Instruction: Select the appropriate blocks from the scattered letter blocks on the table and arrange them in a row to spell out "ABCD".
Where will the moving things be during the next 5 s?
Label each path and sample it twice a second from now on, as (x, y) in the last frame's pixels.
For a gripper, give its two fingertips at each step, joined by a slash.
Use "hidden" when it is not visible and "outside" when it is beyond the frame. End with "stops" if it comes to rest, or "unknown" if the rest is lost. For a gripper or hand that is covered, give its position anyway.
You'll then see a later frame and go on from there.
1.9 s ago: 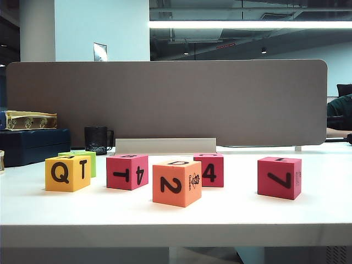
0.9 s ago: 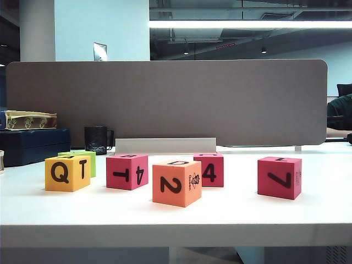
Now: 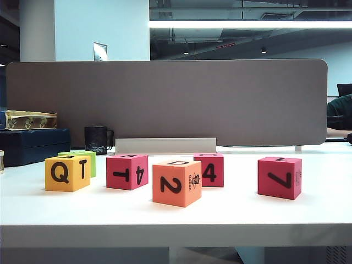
robot's left gripper: outside outside outside outside outside outside outside (15, 21)/(17, 19) (28, 24)/(29, 23) (61, 46)/(62, 45) (65, 63)/(67, 62)

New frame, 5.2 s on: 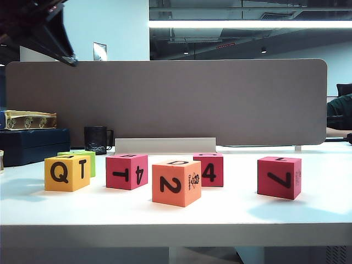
pink letter block B (T and 4 sides): (127, 172) (127, 172) (127, 172) (127, 172) (127, 172) (127, 172) (127, 172) (127, 172) (127, 172) (125, 169) (122, 161)
robot's left gripper: (76, 66)/(77, 65) (88, 78)/(90, 77) (122, 66)/(123, 65) (152, 46)/(153, 45) (144, 56)/(146, 55) (125, 107)/(140, 103) (121, 137)/(148, 135) (109, 144)/(144, 146) (110, 160)/(145, 161) (110, 166)/(134, 167) (106, 155)/(129, 154)
robot's right gripper: outside outside outside (303, 2)/(303, 2) (293, 46)/(293, 46) (283, 39)/(283, 39) (262, 25)/(262, 25) (255, 22)/(255, 22) stops

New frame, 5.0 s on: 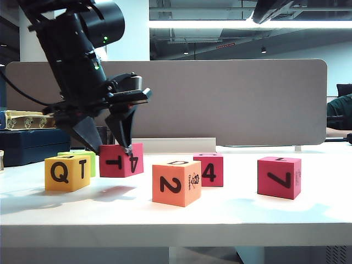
pink letter block B (T and 4 sides): (122, 161) (109, 163) (109, 162) (108, 162) (109, 167) (111, 176) (115, 173) stops
robot's left gripper: (106, 155)/(130, 154) (93, 157)/(119, 156) (91, 157)/(117, 156) (91, 157)/(118, 156) (88, 158)/(122, 156) (98, 155)/(128, 156) (101, 151)/(127, 158) (114, 143)/(139, 151) (133, 155)/(138, 157) (138, 154)/(139, 154) (135, 167)/(137, 167)
robot's right gripper: (254, 22)/(254, 22) (255, 22)/(255, 22) (256, 23)/(256, 23) (257, 24)/(257, 24) (260, 26)/(260, 26) stops

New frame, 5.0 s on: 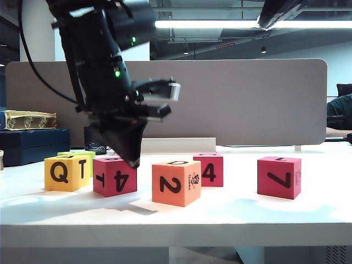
pink letter block B (T and 4 sides): (115, 176) (111, 176) (106, 173) (101, 173) stops
robot's left gripper: (136, 167)/(137, 167) (130, 168)/(131, 169) (128, 163)/(129, 164) (127, 168)/(128, 169) (135, 163)/(137, 163) (165, 126)/(176, 129) (177, 130)/(195, 138) (192, 136)/(209, 144) (197, 144)/(211, 154) (201, 153)/(215, 165) (208, 164)/(220, 172)
robot's right gripper: (261, 27)/(261, 27) (261, 27)/(261, 27) (262, 27)/(262, 27) (262, 27)/(262, 27) (262, 27)/(262, 27) (262, 27)/(262, 27) (263, 28)/(263, 28) (276, 16)/(276, 16) (282, 13)/(282, 13) stops

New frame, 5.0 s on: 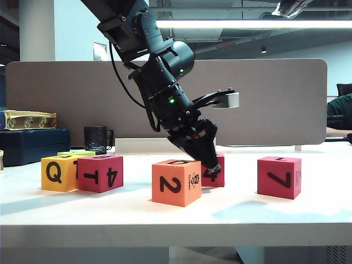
pink letter block C (5 and 4 sides): (209, 170) (195, 141) (180, 125) (148, 127) (135, 159) (141, 169) (135, 177) stops
robot's left gripper: (207, 163)/(220, 173) (196, 142)/(211, 147) (174, 124)/(193, 124) (136, 125)/(158, 123) (127, 162)/(151, 161) (131, 171)/(157, 170) (124, 167)/(158, 167) (121, 88)/(147, 90) (110, 5)/(115, 5) outside outside
robot's right gripper: (282, 13)/(282, 13) (282, 13)/(282, 13) (282, 13)/(282, 13) (277, 11)/(277, 11) (276, 11)/(276, 11) (276, 11)/(276, 11) (276, 11)/(276, 11) (262, 32)/(262, 32) (236, 116)/(236, 116) (220, 156)/(220, 156) (202, 188)/(202, 188)

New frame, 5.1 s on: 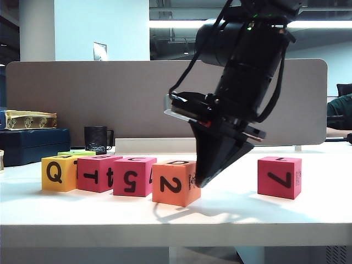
pink letter block B (T and 4 sides): (100, 173) (98, 173) (95, 173) (91, 172) stops
pink letter block C (5 and 4 sides): (135, 177) (131, 176) (123, 174) (119, 173) (118, 173) (118, 173) (118, 173) (119, 172) (120, 172) stops
orange letter block D (2 side): (177, 183) (160, 179) (151, 177) (147, 175) (147, 175) (147, 175) (147, 175) (148, 174) (151, 173) (154, 172) (153, 172)
robot's right gripper: (199, 188)/(199, 188) (181, 178)/(181, 178) (171, 178)/(171, 178) (165, 171)/(165, 171) (187, 167)/(187, 167) (157, 151)/(157, 151) (140, 175)/(140, 175) (144, 180)/(144, 180) (148, 182)/(148, 182) (150, 179)/(150, 179) (147, 176)/(147, 176)

